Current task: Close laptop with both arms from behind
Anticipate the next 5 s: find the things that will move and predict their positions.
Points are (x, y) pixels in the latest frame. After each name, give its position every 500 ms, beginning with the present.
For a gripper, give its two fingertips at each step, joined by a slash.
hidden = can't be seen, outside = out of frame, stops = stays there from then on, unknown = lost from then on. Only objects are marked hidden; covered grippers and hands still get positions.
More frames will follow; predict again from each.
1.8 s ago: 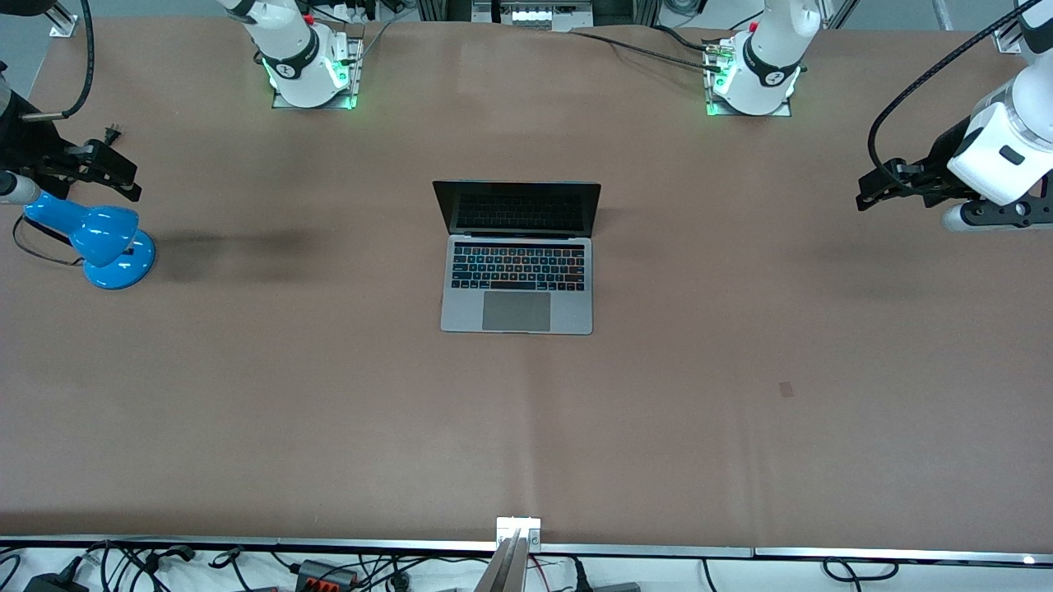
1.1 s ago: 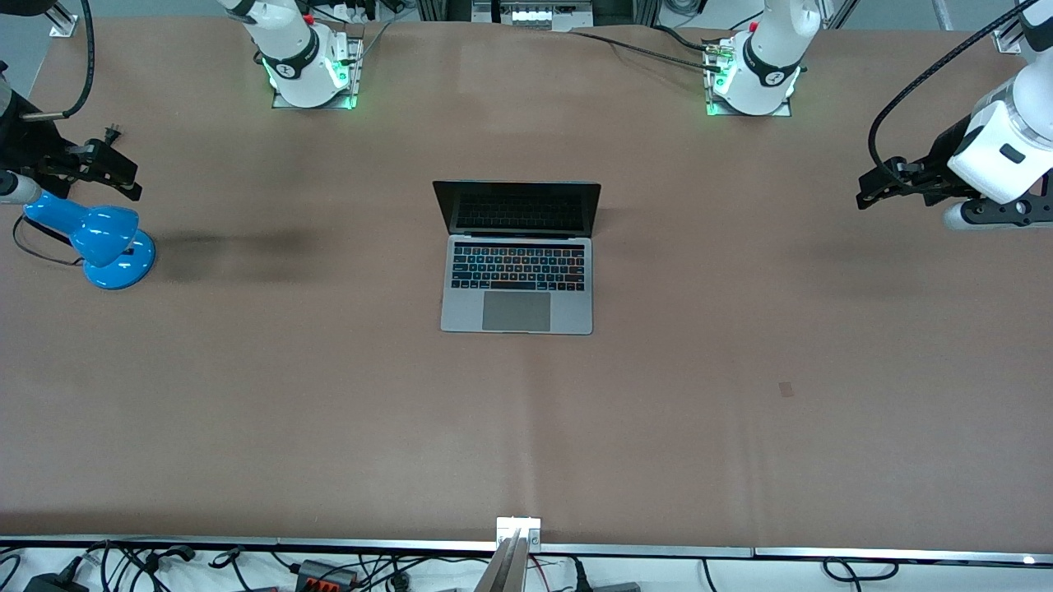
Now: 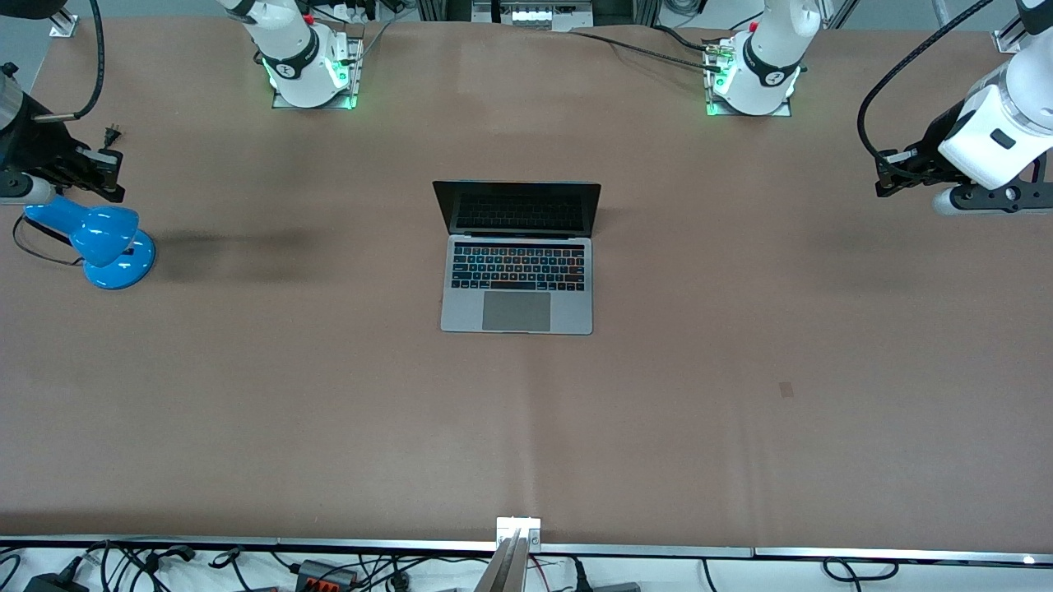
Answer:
silver laptop: (517, 257) (517, 257) (517, 257) (517, 257) (517, 257) (517, 257) (517, 260) (517, 269) (517, 280) stops
robot's left gripper: (878, 192)/(879, 192) (873, 187)/(874, 187) (752, 190)/(752, 190) (659, 181)/(660, 181) (625, 161)/(625, 161) (601, 175)/(602, 175) (593, 192)/(593, 192) (586, 209)/(586, 209) (588, 234)/(588, 234) (589, 259)/(589, 259) (589, 280)/(589, 280)
robot's right gripper: (119, 197)/(120, 197) (212, 197)/(212, 197) (299, 188)/(299, 187) (384, 174)/(385, 173) (446, 166)/(447, 165) (451, 175)/(451, 175) (453, 179)/(453, 179) (454, 190)/(454, 189) (455, 221)/(455, 221) (454, 255)/(454, 255) (456, 283)/(457, 283)

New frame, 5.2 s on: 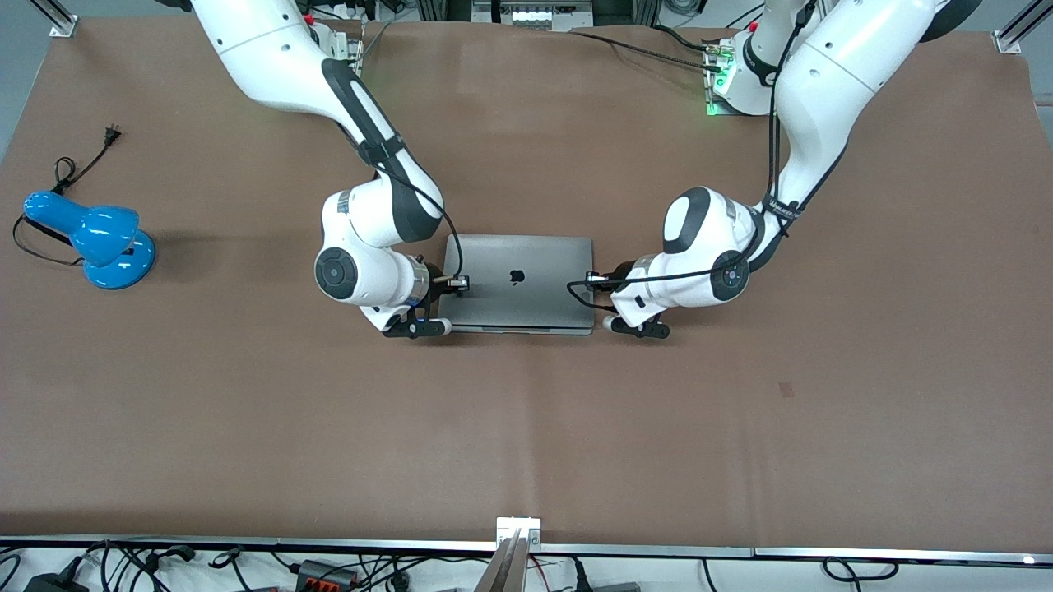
robot's left gripper: (587, 285)/(587, 285) (585, 290)/(585, 290) (585, 295)/(585, 295) (615, 276)/(615, 277) (708, 236)/(708, 236) (796, 203)/(797, 203) (823, 189)/(831, 189) (811, 187)/(855, 181) (830, 195)/(891, 184) (845, 201)/(906, 194) (843, 196)/(905, 191)
robot's right gripper: (458, 288)/(458, 288) (458, 295)/(459, 295) (458, 295)/(459, 295) (444, 307)/(445, 307) (374, 306)/(374, 306) (295, 289)/(308, 289) (194, 297)/(251, 298) (101, 293)/(164, 297) (66, 286)/(129, 288) (67, 248)/(131, 251) (73, 225)/(136, 228)

